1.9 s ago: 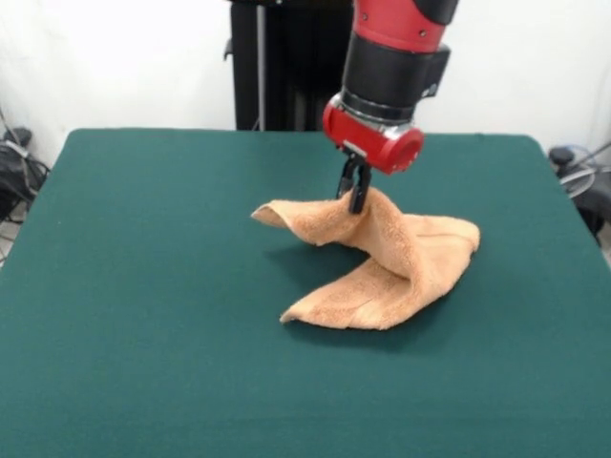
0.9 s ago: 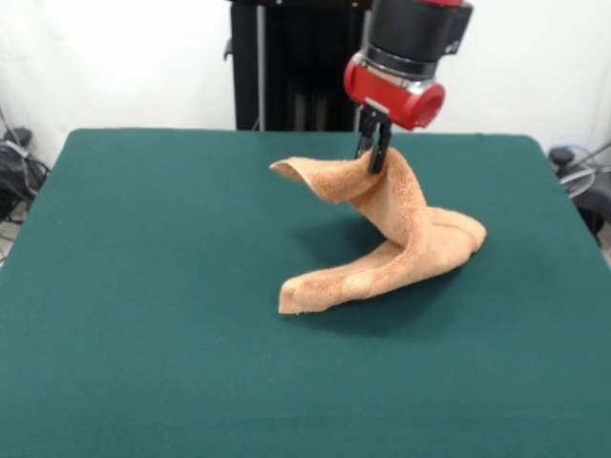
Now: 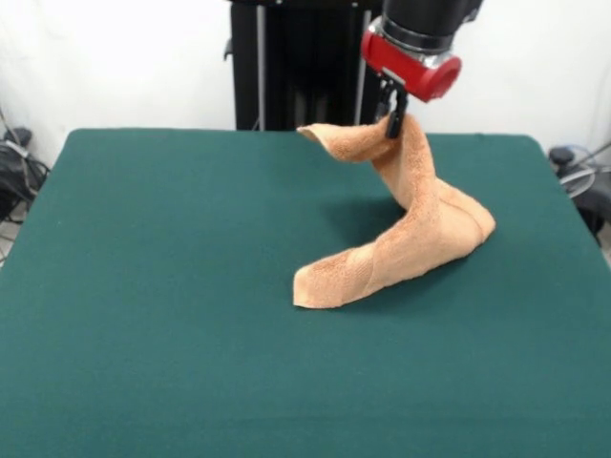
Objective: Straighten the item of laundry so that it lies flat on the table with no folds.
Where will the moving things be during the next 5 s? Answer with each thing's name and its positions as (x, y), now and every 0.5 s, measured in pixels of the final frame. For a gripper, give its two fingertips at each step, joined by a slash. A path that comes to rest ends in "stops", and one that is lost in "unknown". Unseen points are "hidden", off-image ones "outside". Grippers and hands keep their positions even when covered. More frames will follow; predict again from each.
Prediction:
peach towel: (408, 216) (408, 217) (410, 210) (406, 206) (341, 223) (308, 231) (312, 236) (344, 240) (404, 245) (426, 248) (451, 250)
gripper: (384, 133)/(384, 133) (387, 135)/(386, 135) (394, 124)/(394, 123) (397, 112)/(396, 111) (329, 114)/(328, 114) (257, 121)/(257, 121) (276, 135)/(275, 135) (337, 142)/(337, 142) (407, 146)/(406, 146) (431, 148)/(430, 148) (455, 148)/(455, 147)

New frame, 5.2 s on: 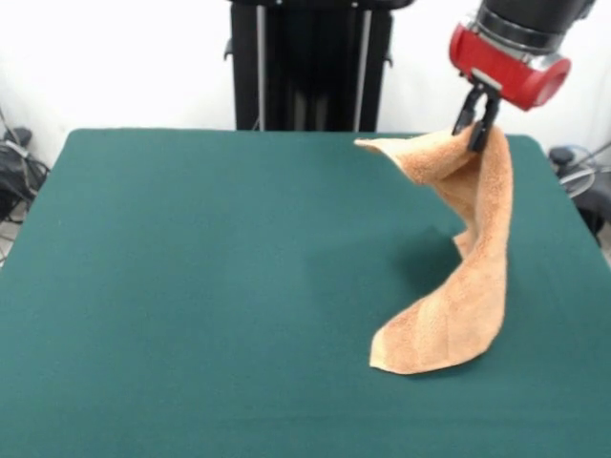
peach towel: (459, 250) (477, 250) (457, 246) (344, 222) (268, 215) (298, 220) (344, 228) (402, 236) (439, 245) (463, 265) (504, 287)
gripper: (466, 145)/(465, 145) (481, 139)/(480, 138) (467, 127)/(466, 126) (333, 109)/(332, 108) (245, 112)/(245, 111) (296, 124)/(296, 123) (340, 130)/(340, 129) (417, 138)/(416, 138) (459, 150)/(458, 150) (478, 161)/(477, 161) (515, 165)/(514, 165)

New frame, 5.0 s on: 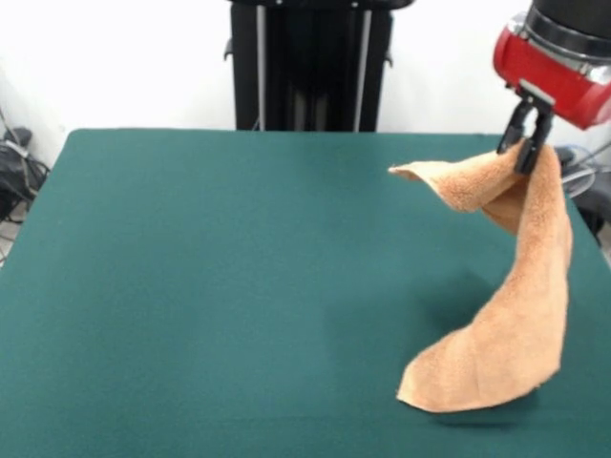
peach towel: (504, 287) (527, 291) (540, 290) (446, 285) (274, 284) (286, 296) (313, 312) stops
gripper: (515, 165)/(514, 165) (539, 165)/(538, 164) (571, 163)/(570, 162) (447, 161)/(447, 161) (250, 171)/(250, 170) (293, 182)/(289, 178) (333, 194)/(311, 178) (334, 195)/(312, 179) (330, 189)/(307, 173) (296, 171)/(275, 157) (272, 163)/(251, 149)

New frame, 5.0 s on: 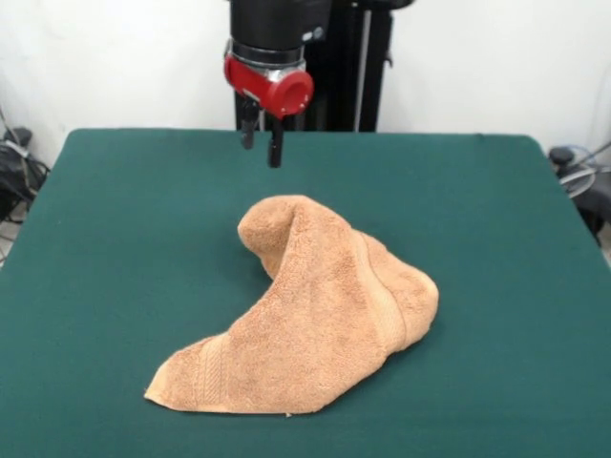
peach towel: (310, 313) (312, 316) (314, 320) (318, 324) stops
gripper: (271, 165)/(251, 151) (274, 208)/(254, 194) (291, 244)/(276, 233) (318, 240)/(318, 240) (325, 239)/(325, 239) (317, 233)/(317, 233) (339, 214)/(339, 214) (369, 197)/(369, 197) (359, 210)/(359, 210) (369, 229)/(369, 229) (413, 231)/(413, 231)

